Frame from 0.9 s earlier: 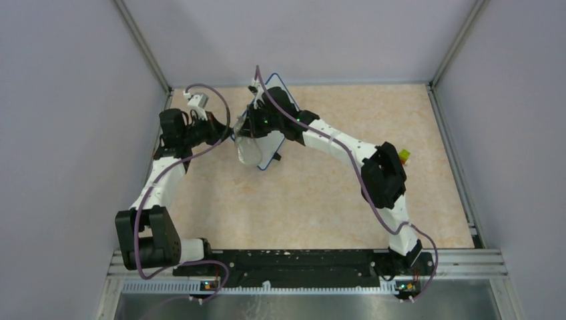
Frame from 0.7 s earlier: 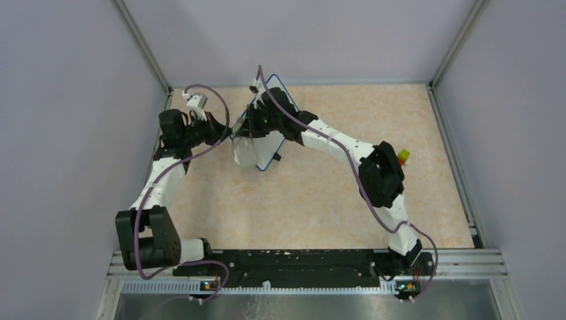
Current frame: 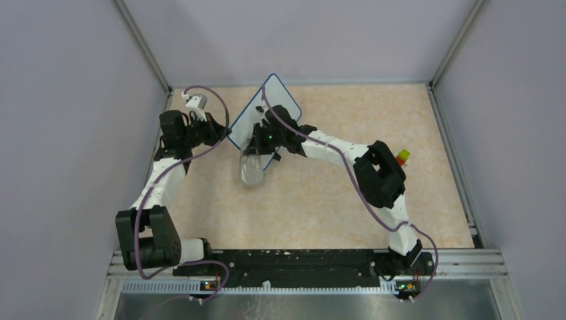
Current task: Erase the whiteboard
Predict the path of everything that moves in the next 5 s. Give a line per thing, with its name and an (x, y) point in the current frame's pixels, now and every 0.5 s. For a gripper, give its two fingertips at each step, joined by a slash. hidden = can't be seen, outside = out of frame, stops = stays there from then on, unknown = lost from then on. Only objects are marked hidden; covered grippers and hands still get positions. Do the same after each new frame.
grey wiping pad: (251, 165) (273, 173) (249, 149) (242, 148) (261, 180) (265, 164) (269, 176) (288, 174) (319, 178) (328, 183) (329, 181)
robot's left gripper: (231, 130)/(231, 130) (237, 130)/(237, 130) (239, 130)/(239, 130) (235, 130)/(235, 130) (236, 129)/(236, 129) (235, 129)/(235, 129) (234, 129)/(234, 129) (233, 129)/(234, 129) (230, 137)/(240, 138) (220, 132)/(236, 133) (247, 113)/(261, 125)
robot's right gripper: (246, 154)/(247, 154) (270, 164)/(271, 163) (243, 133)/(244, 133) (237, 136)/(237, 136) (246, 174)/(246, 175) (267, 146)/(267, 146) (266, 167)/(266, 168) (282, 163)/(282, 163) (315, 169)/(316, 169) (321, 172)/(324, 171) (330, 138)/(345, 135)

